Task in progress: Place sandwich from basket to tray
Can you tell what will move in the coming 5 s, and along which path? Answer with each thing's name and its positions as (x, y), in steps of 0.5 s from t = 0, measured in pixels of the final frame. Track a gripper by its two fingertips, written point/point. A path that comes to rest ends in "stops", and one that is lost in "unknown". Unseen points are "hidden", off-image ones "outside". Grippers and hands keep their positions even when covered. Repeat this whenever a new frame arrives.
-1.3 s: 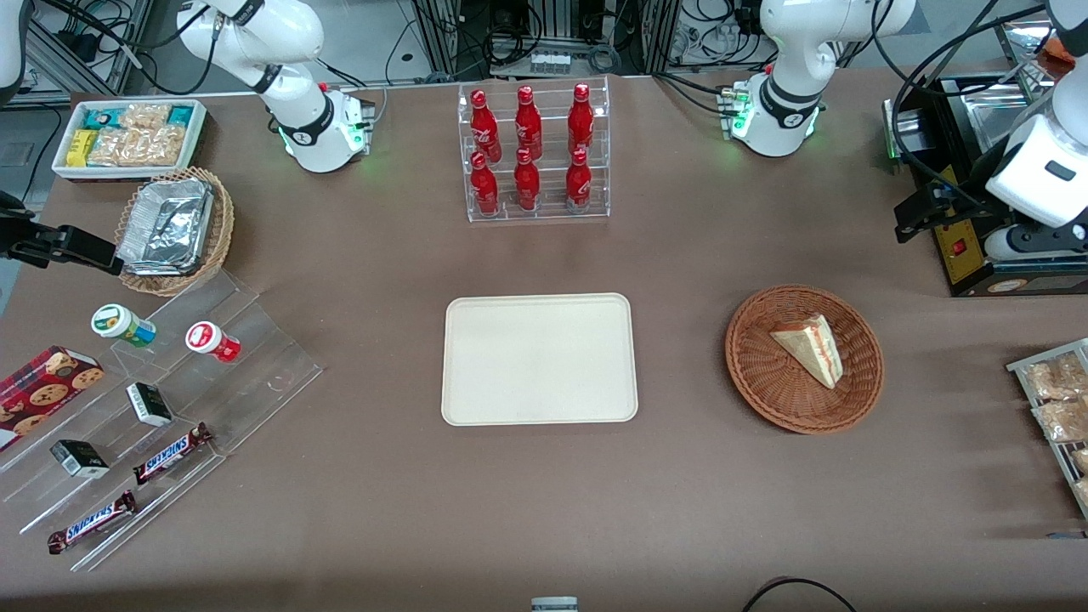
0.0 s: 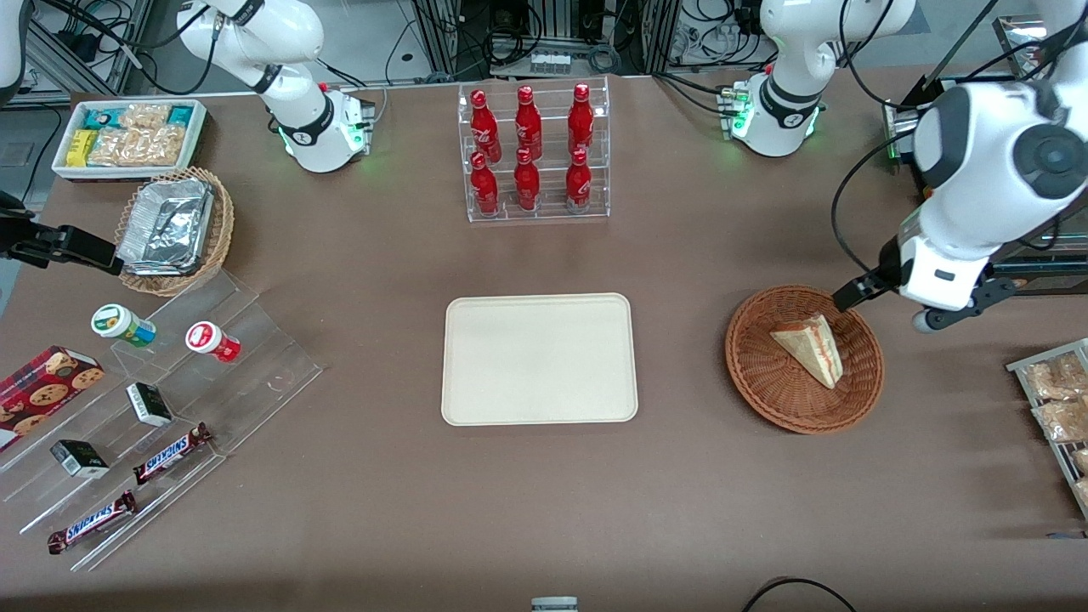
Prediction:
triangular sandwich: (813, 348) (813, 348) (813, 348) (813, 348) (827, 344) (766, 350) (688, 359) (611, 367) (589, 369) (579, 370) (570, 371)
gripper: (842, 306)/(889, 283) (813, 329)/(852, 302) (800, 347)/(834, 319) (794, 344)/(820, 322) (813, 332)/(824, 323) (808, 336)/(817, 331) (698, 339)/(709, 338) (607, 340)/(617, 340) (577, 347)/(586, 348) (571, 352)/(581, 353) (564, 352)/(587, 352)

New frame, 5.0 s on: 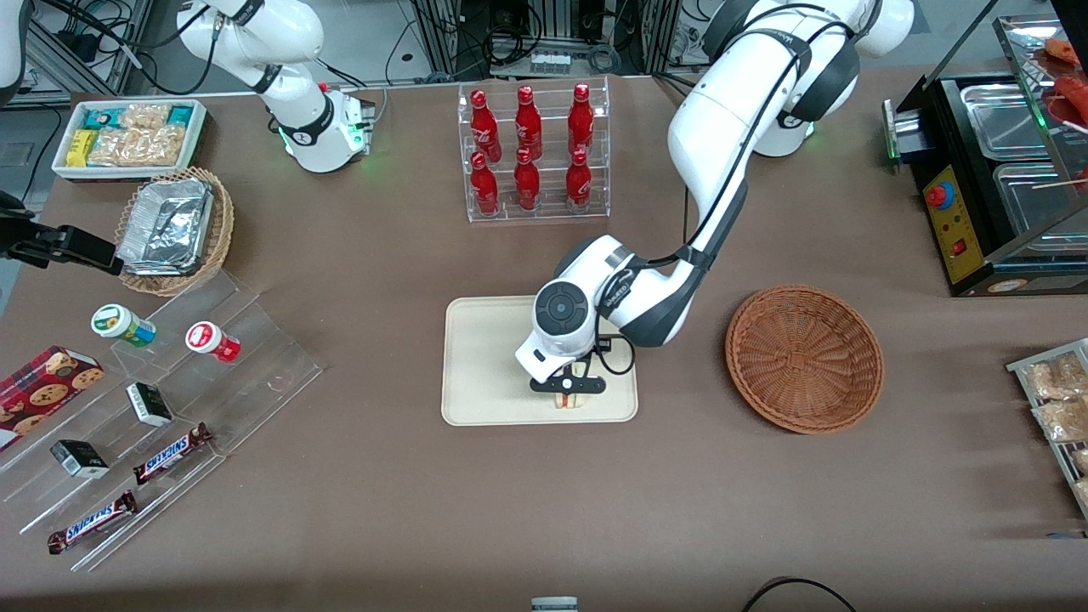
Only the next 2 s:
gripper: (563, 352)/(587, 352) (550, 354)/(595, 354) (562, 360)/(612, 358) (641, 397)/(696, 388) (736, 390)/(794, 379)

